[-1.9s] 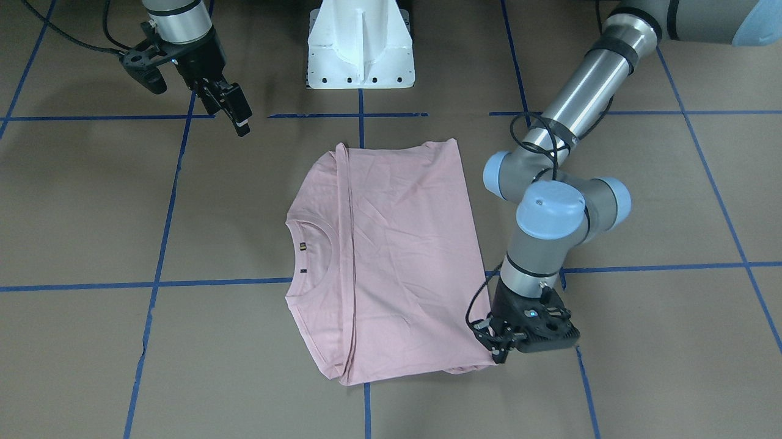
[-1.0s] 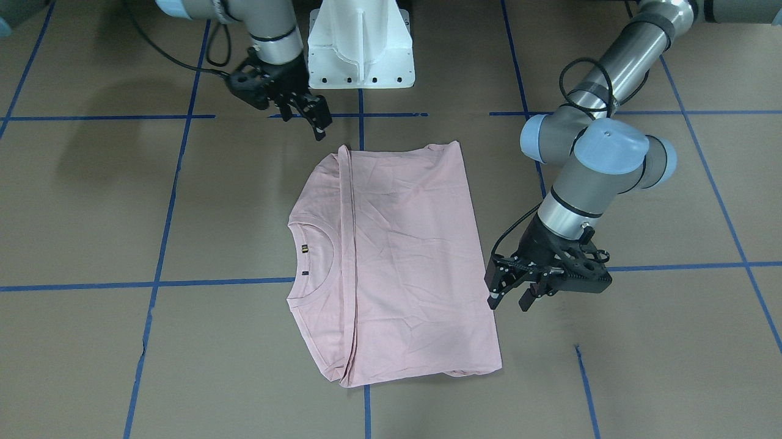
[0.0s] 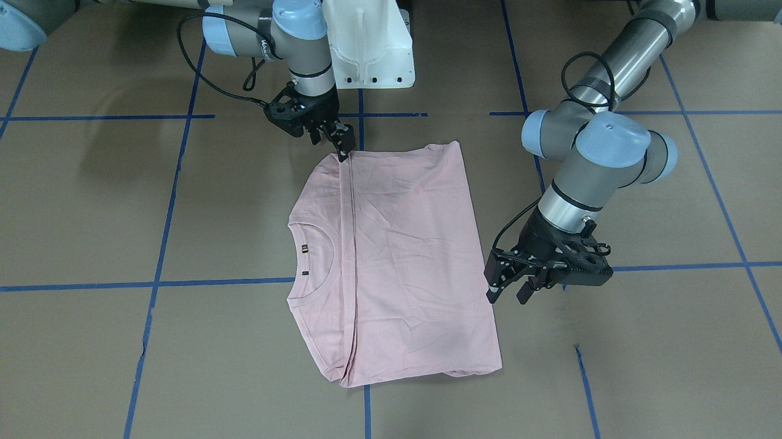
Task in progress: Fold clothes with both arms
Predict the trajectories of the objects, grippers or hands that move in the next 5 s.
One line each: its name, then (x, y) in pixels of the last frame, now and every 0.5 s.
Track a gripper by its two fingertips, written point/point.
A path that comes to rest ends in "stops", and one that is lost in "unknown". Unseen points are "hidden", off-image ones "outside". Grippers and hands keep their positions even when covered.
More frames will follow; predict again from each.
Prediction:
pink T-shirt: (390, 261) (390, 261) (390, 260) (390, 260) (389, 258) (388, 256) (387, 255) (387, 255) (387, 255) (379, 238) (370, 219)
robot's left gripper: (517, 304)/(488, 303) (516, 303)/(488, 303) (515, 302)/(487, 302) (514, 300)/(485, 300) (487, 225)/(461, 225) (461, 152)/(441, 157) (457, 143)/(438, 150) (455, 142)/(438, 149) (446, 145)/(444, 145) (440, 121)/(439, 121) (446, 146)/(445, 146)
robot's right gripper: (344, 160)/(320, 144) (348, 164)/(325, 148) (343, 164)/(328, 153) (338, 158)/(337, 157) (336, 152)/(335, 152) (333, 147)/(332, 146) (332, 146)/(331, 145) (332, 146)/(331, 145) (333, 145)/(332, 145) (327, 121)/(326, 121) (311, 126)/(310, 125)

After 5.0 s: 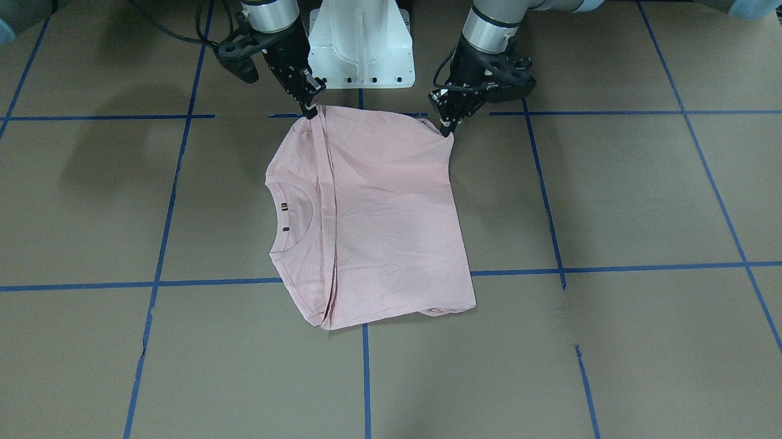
pink T-shirt: (369, 217) (373, 257) (375, 263) stops
robot's left gripper: (447, 153)/(446, 154) (461, 233)/(460, 233) (465, 270)/(463, 270) (492, 310)/(476, 313) (519, 321)/(483, 325) (640, 323)/(598, 316) outside/(746, 264) outside outside outside outside
robot's right gripper: (310, 133)/(309, 132) (326, 229)/(325, 228) (329, 272)/(328, 271) (329, 327)/(314, 314) (301, 365)/(263, 337) (131, 364)/(87, 345) outside outside outside outside outside

